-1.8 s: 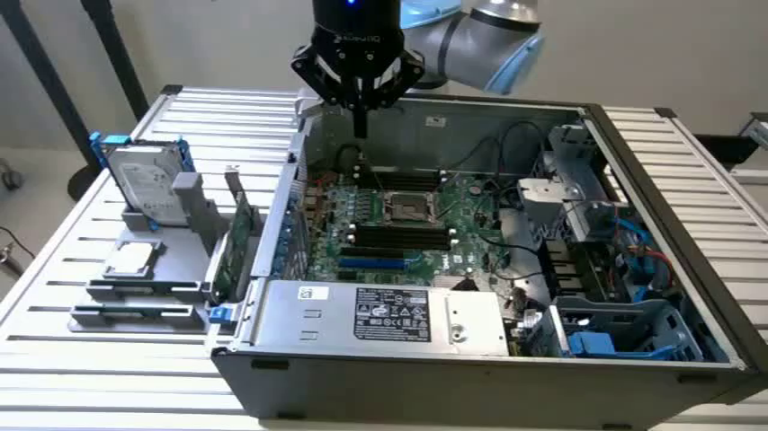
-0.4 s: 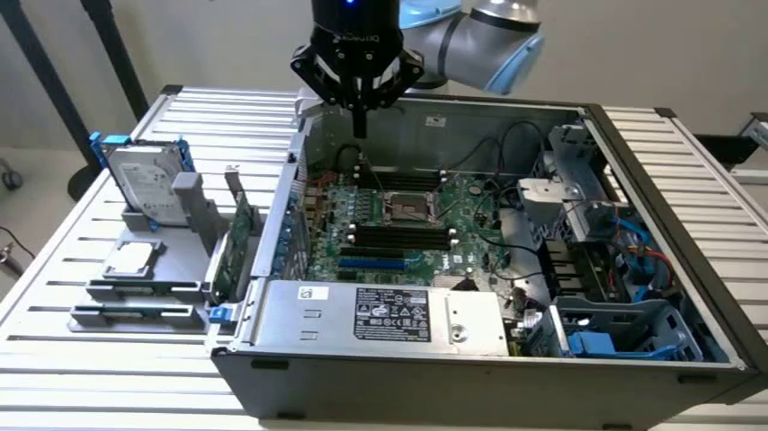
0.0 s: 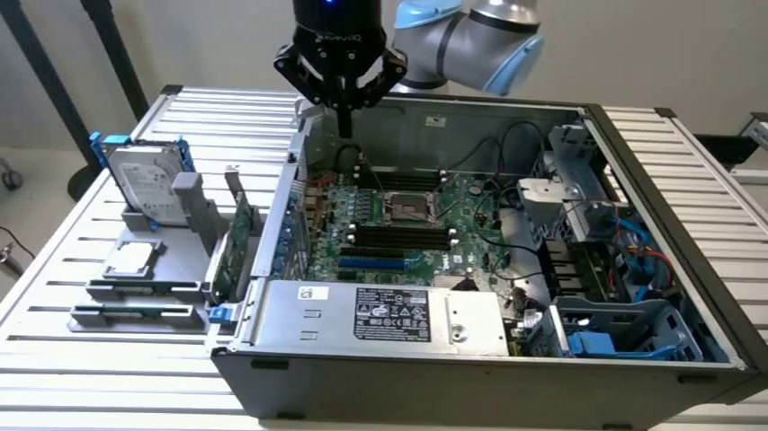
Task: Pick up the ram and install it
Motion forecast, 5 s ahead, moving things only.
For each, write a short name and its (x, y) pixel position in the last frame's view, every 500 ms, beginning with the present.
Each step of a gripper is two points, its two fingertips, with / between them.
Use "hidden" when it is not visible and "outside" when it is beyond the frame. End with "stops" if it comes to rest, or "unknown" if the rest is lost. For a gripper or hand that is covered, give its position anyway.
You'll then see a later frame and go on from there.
gripper: (347, 133)/(346, 133) (327, 132)/(326, 132) (306, 132)/(306, 132) (286, 131)/(285, 131) (265, 131)/(265, 131) (245, 130)/(244, 130) (224, 130)/(224, 130) (204, 129)/(203, 129) (183, 129)/(182, 129) (161, 129)/(161, 129) (140, 129)/(139, 129)

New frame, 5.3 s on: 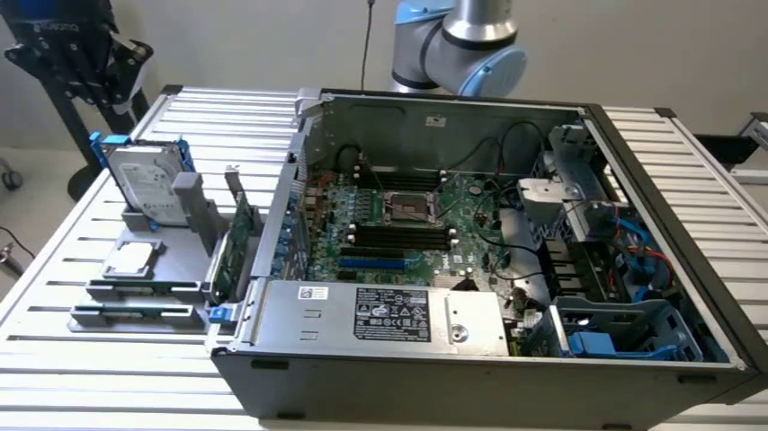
gripper: (126, 129)/(126, 129) (105, 130)/(105, 130) (96, 134)/(96, 134) (86, 146)/(85, 146) (76, 159)/(75, 159) (69, 171)/(69, 171) (69, 178)/(69, 178) (72, 182)/(71, 182) (71, 190)/(70, 190) stops

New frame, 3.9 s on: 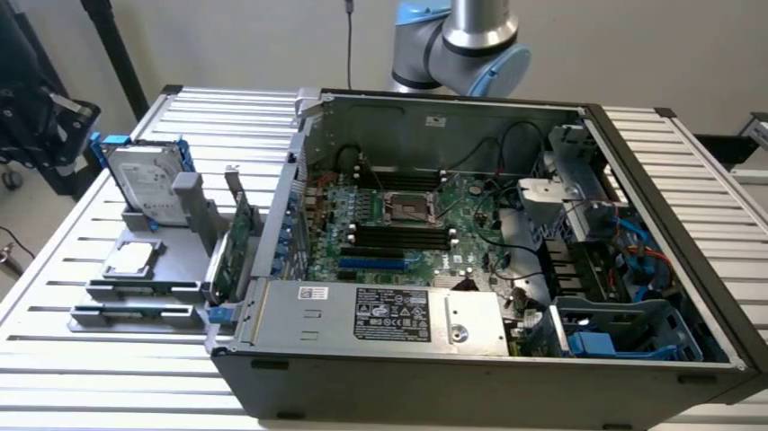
gripper: (72, 188)/(71, 188) (70, 195)/(69, 195) (70, 196)/(70, 196) (70, 196)/(70, 196) (70, 196)/(70, 196) (71, 198)/(70, 198) (74, 202)/(73, 202) stops

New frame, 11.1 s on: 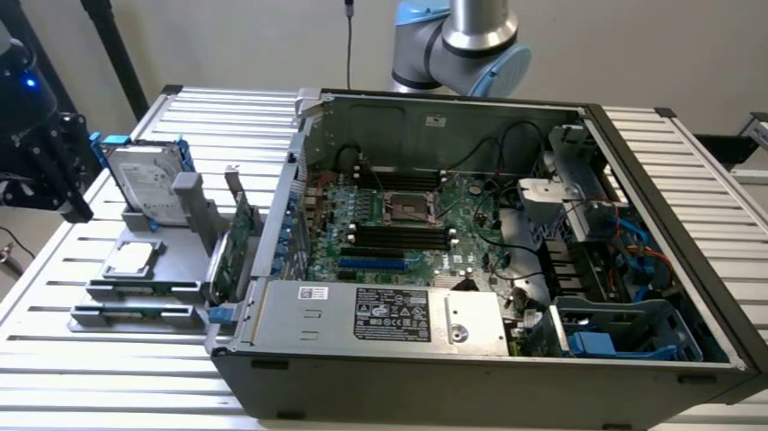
gripper: (81, 218)/(81, 219) (80, 220)/(80, 221) (80, 222)/(80, 222) (80, 222)/(80, 222) (80, 222)/(80, 222) (80, 225)/(80, 225) (79, 231)/(79, 231) (80, 233)/(79, 234) (81, 231)/(78, 236) (86, 224)/(73, 244) (87, 222)/(70, 246)

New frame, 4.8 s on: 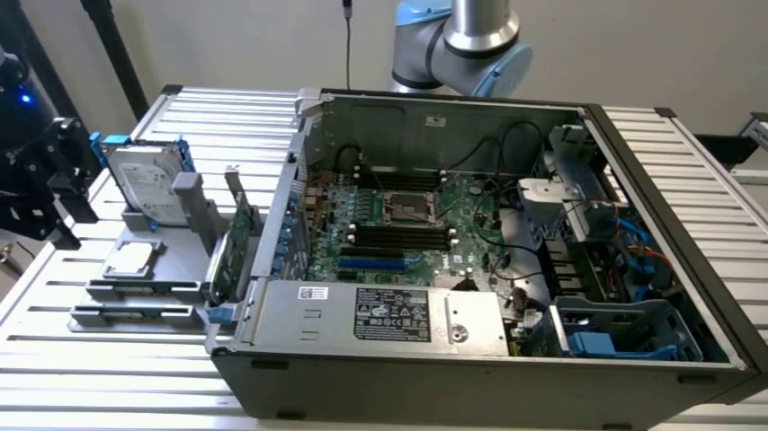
gripper: (87, 222)/(70, 246) (87, 223)/(70, 247) (88, 220)/(68, 250) (90, 223)/(69, 253) (89, 226)/(69, 256) (89, 226)/(69, 256) (88, 229)/(67, 259) (85, 235)/(64, 266) (89, 242)/(68, 273) (94, 247)/(74, 278) (100, 253)/(81, 284)

